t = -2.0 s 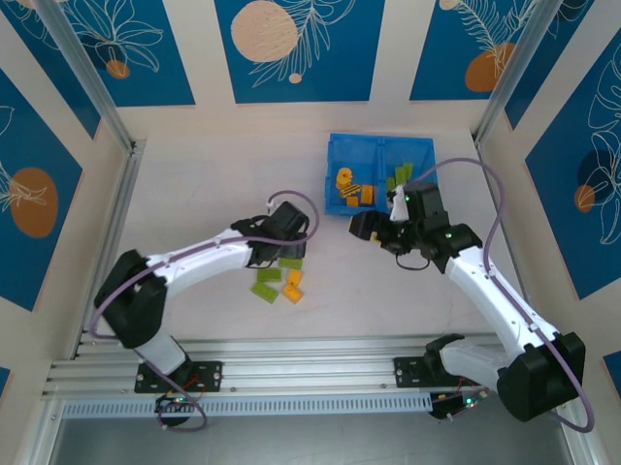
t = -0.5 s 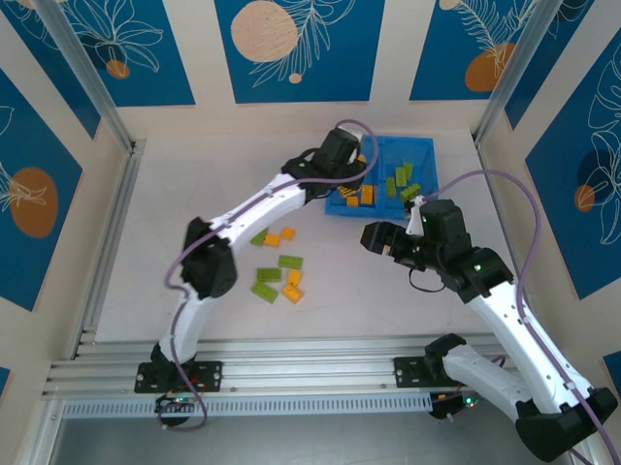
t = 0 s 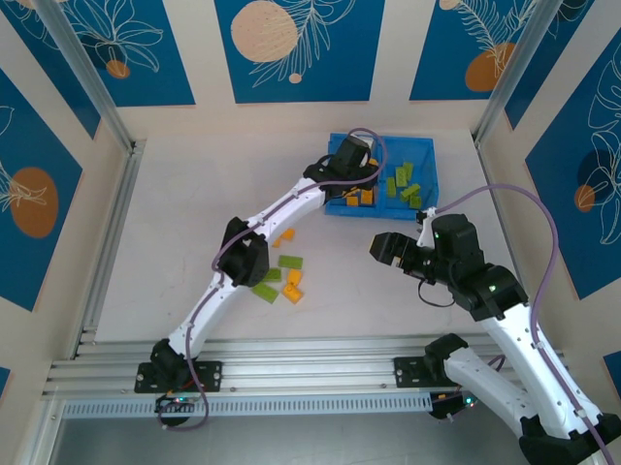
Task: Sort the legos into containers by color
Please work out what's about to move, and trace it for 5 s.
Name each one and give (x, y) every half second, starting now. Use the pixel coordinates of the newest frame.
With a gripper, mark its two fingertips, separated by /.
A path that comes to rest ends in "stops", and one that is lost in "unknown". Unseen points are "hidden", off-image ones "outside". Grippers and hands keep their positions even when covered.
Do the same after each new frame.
orange square lego brick: (371, 164) hidden hidden (346, 163) stops
green rectangular lego brick: hidden (259, 234) (259, 234) (259, 234) (259, 234) (259, 234) (257, 233) (258, 220) hidden hidden hidden
robot's left gripper: (363, 170)/(372, 172) (350, 154)/(367, 158) (352, 151)/(364, 154) (276, 181)/(294, 195) (203, 245)/(232, 275) (211, 249)/(238, 282) (212, 250)/(239, 283) (219, 254)/(243, 290) (220, 254)/(244, 291) (217, 253)/(243, 288) (212, 248)/(241, 280)
robot's right gripper: (373, 244)/(397, 253) (373, 245)/(397, 255) (370, 242)/(394, 252) (334, 258)/(361, 258) (265, 238)/(285, 235) (250, 227)/(271, 223) (252, 233)/(263, 231) (251, 226)/(260, 224) (336, 169)/(346, 169) (405, 173)/(414, 177) (396, 163)/(413, 170)

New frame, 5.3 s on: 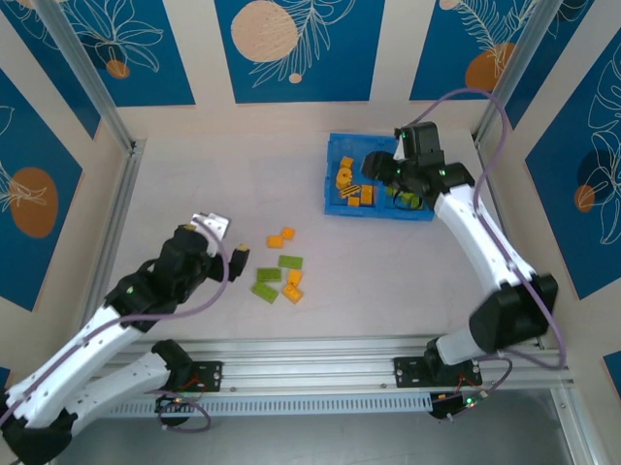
small orange lego brick: (287, 233) (287, 233) hidden hidden hidden hidden (357, 173) stops
robot's left gripper: (202, 231)/(240, 247) (264, 221)/(291, 226) (282, 232)/(297, 235) (284, 235)/(293, 237) (333, 197)/(341, 200) (356, 168)/(365, 171) (350, 160)/(368, 166) (288, 194)/(308, 200) (259, 234)/(284, 239) (267, 240)/(287, 243) (269, 242)/(282, 244)
robot's right gripper: (369, 166)/(390, 172) (339, 244)/(365, 244) (341, 253)/(368, 253) (341, 253)/(367, 254) (350, 244)/(377, 246) (370, 245)/(397, 249) (371, 248)/(399, 252) (354, 242)/(380, 248) (336, 243)/(361, 247) (343, 247)/(369, 251) (341, 248)/(367, 252)

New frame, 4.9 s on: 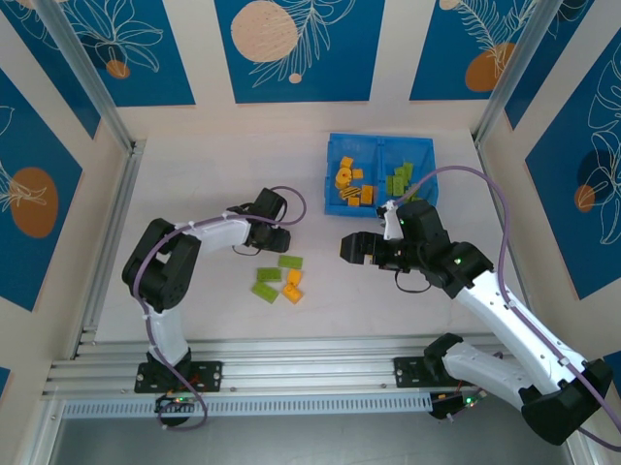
green rectangular lego brick: (269, 275) (269, 275) (269, 275) (269, 275) (269, 275) (269, 275) (264, 273) (255, 270) stops
robot's left gripper: (269, 242)/(282, 244) (271, 238)/(283, 240) (337, 166)/(349, 170) (352, 153)/(372, 161) (328, 158)/(350, 170) (245, 224)/(268, 263) (242, 283)/(250, 324) (244, 281)/(252, 322) (246, 282)/(252, 324) (245, 272)/(256, 312) (244, 269)/(257, 309)
robot's right gripper: (342, 248)/(367, 252) (340, 248)/(366, 252) (344, 247)/(370, 251) (356, 252)/(382, 256) (353, 253)/(380, 256) (299, 278)/(322, 261) (281, 269)/(297, 252) (287, 265)/(297, 254) (298, 250)/(305, 245) (372, 189)/(382, 190) (399, 161)/(415, 167)

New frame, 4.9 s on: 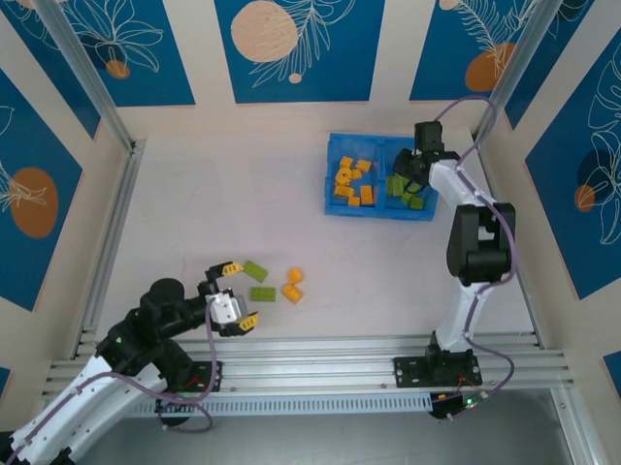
rounded orange lego brick: (295, 275) (295, 275) hidden hidden hidden hidden hidden (364, 179) stops
robot's left gripper: (244, 270)/(257, 310) (247, 270)/(262, 309) (272, 256)/(296, 276) (288, 261)/(305, 278) (293, 272)/(300, 279) (325, 232)/(332, 239) (362, 170)/(371, 176) (349, 163)/(369, 174) (253, 199)/(277, 214) (188, 259)/(217, 267) (191, 266)/(218, 273)
robot's right gripper: (401, 165)/(413, 170) (390, 164)/(408, 172) (357, 235)/(377, 240) (353, 272)/(372, 279) (349, 275)/(368, 282) (349, 265)/(370, 271) (361, 265)/(381, 271) (363, 267)/(385, 273) (307, 272)/(332, 264) (246, 279)/(265, 264) (255, 277)/(263, 270)

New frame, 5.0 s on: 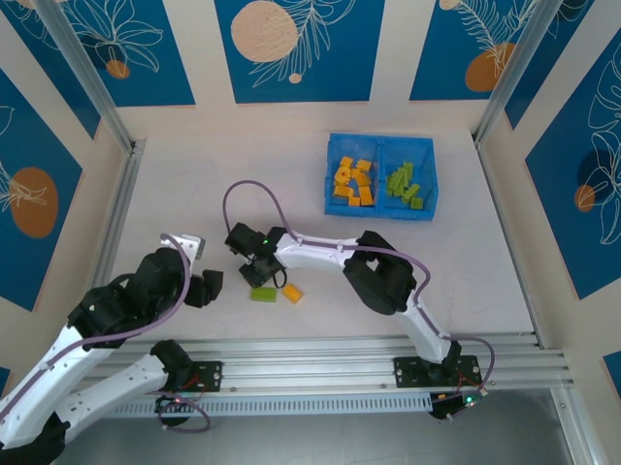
green rectangular lego brick: hidden (316, 197) hidden hidden hidden (408, 173) stops
robot's left gripper: (190, 266)/(217, 273) (215, 262)/(242, 271) (248, 251)/(279, 266) (224, 251)/(261, 258) (239, 261)/(273, 269) (280, 282)/(306, 301) (285, 286)/(304, 302) (290, 288)/(302, 299) (330, 219)/(343, 229) (355, 158)/(367, 165) (354, 157)/(373, 167)
robot's right gripper: (255, 277)/(263, 270) (266, 243)/(275, 238) (380, 176)/(390, 178) (398, 167)/(409, 173) (395, 162)/(413, 172) (345, 222)/(372, 225) (359, 249)/(389, 253) (355, 253)/(384, 258) (381, 234)/(404, 245) (385, 238)/(407, 251) (384, 238)/(405, 251)

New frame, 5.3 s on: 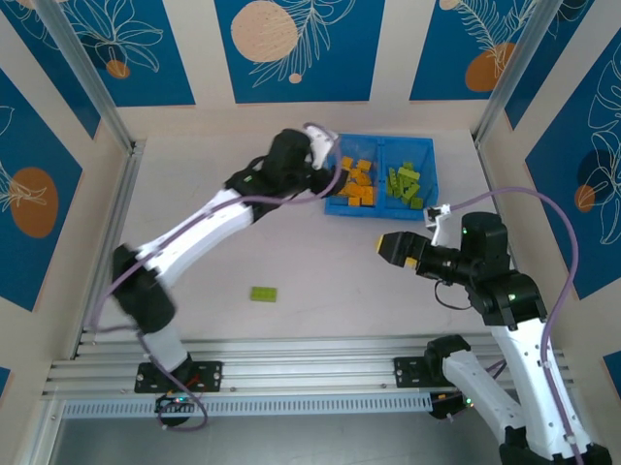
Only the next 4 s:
green rectangular lego brick: (263, 294) (263, 294) (263, 292) (273, 276) (288, 255) hidden (392, 201) stops
robot's left gripper: (324, 161)/(345, 173) (219, 239)/(249, 247) (200, 289)/(232, 283) (203, 290)/(238, 286) (251, 275)/(279, 284) (278, 270)/(303, 289) (226, 268)/(259, 275) (209, 243)/(247, 255) (186, 230)/(222, 236)
robot's right gripper: (377, 242)/(397, 250) (283, 294)/(304, 274) (262, 305)/(275, 283) (272, 295)/(278, 286) (320, 231)/(328, 229) (404, 181)/(412, 186) (394, 169)/(409, 178) (404, 194)/(429, 203) (410, 238)/(444, 244)

